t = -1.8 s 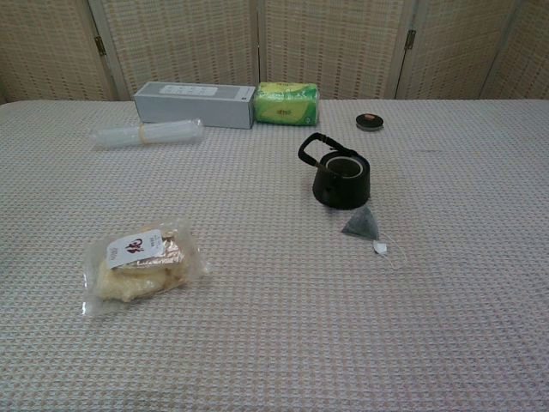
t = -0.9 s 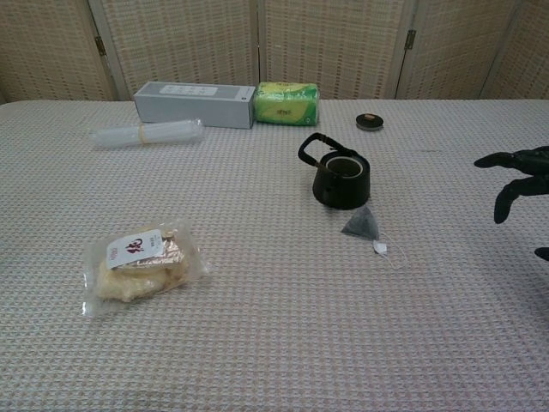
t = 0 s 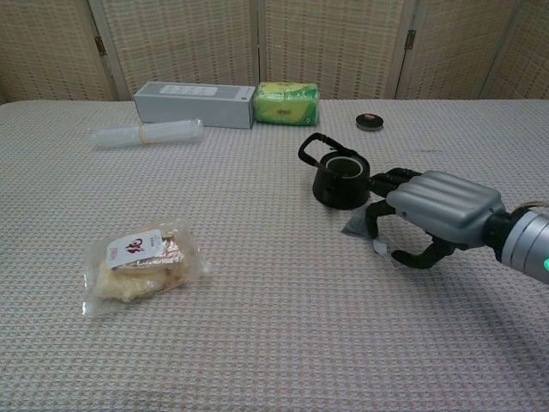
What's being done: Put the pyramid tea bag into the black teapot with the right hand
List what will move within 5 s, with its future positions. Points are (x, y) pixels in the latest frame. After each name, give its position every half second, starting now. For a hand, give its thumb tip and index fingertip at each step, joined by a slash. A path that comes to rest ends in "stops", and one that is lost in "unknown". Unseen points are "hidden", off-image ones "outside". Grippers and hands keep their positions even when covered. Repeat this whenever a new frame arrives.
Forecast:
pyramid tea bag: (362, 225) (362, 225) (362, 225) (362, 224) (361, 223) (359, 223) (348, 209) (342, 161) (337, 153) (345, 152) (343, 166)
right robot hand: (394, 254)/(374, 236) (383, 253)/(365, 238) (379, 254)/(363, 240) (380, 252)/(372, 244) (380, 235)/(379, 232) (379, 187)/(378, 183) (370, 89)/(368, 85) (354, 33)/(352, 29) (353, 24)/(351, 19) (358, 34)/(356, 30) (358, 45)/(356, 41)

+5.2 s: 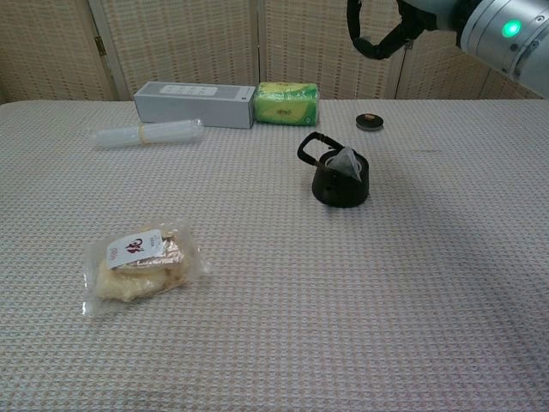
right robot hand: (357, 42)/(355, 38) (362, 54)/(359, 50) (369, 100)/(367, 96) (401, 186)/(360, 146) (440, 219)/(370, 161) (442, 134)/(397, 110) (412, 135)/(384, 129) (390, 164)/(368, 157) (377, 173)/(356, 165) (372, 180)/(351, 171) (366, 187)/(347, 174)

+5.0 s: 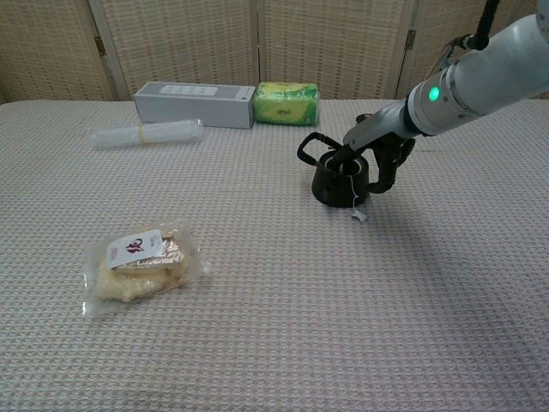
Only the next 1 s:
right robot hand: (366, 187)/(347, 174) (384, 157)/(355, 143) (524, 102)/(519, 71)

